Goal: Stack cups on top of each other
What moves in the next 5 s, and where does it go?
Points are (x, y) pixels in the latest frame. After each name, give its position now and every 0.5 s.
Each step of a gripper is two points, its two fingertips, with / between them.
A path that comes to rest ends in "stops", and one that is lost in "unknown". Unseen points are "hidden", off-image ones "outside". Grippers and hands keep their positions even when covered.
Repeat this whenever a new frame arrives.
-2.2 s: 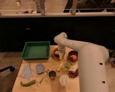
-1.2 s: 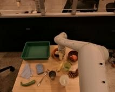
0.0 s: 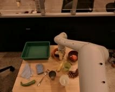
robot's right gripper: (64, 51)/(61, 60) (64, 51)/(61, 60) (64, 51)/(61, 60) (63, 51)/(61, 61) (63, 51)/(61, 61) (65, 51)/(64, 61) (67, 51)/(67, 60) (68, 51)/(68, 61) (69, 52)/(69, 63) (67, 54)/(68, 65) (64, 56)/(66, 66)

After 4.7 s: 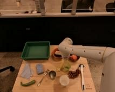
green plastic cup: (67, 66) (67, 66) (67, 66) (67, 66) (67, 66) (67, 66) (67, 66) (68, 66) (68, 65) (67, 64) (66, 63)
robot's right gripper: (65, 55)/(66, 66) (64, 56)/(66, 66) (64, 56)/(67, 66) (64, 56)/(67, 65) (64, 57)/(68, 66) (65, 57)/(69, 67) (65, 58)/(69, 67) (66, 61)/(68, 64) (68, 62)/(68, 62) (67, 61)/(67, 62) (66, 60)/(66, 60)

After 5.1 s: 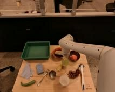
green plastic cup: (65, 62) (64, 62) (63, 62) (63, 63) (62, 63) (62, 64) (61, 66) (58, 68) (56, 69) (53, 71) (52, 72)
robot's right gripper: (66, 59)/(66, 60) (64, 59)/(64, 60) (64, 59)/(64, 60) (64, 59)/(64, 60) (63, 59)/(63, 60) (63, 60)/(63, 61) (62, 63)/(62, 64) (60, 65)/(60, 66) (57, 66)/(57, 67) (54, 67)/(54, 68) (52, 68)/(52, 69)

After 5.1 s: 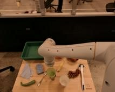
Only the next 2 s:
robot's right gripper: (52, 69)/(52, 69) (50, 70)/(50, 70) (49, 70)/(50, 70) (51, 68)/(51, 69) (52, 68)/(52, 69)

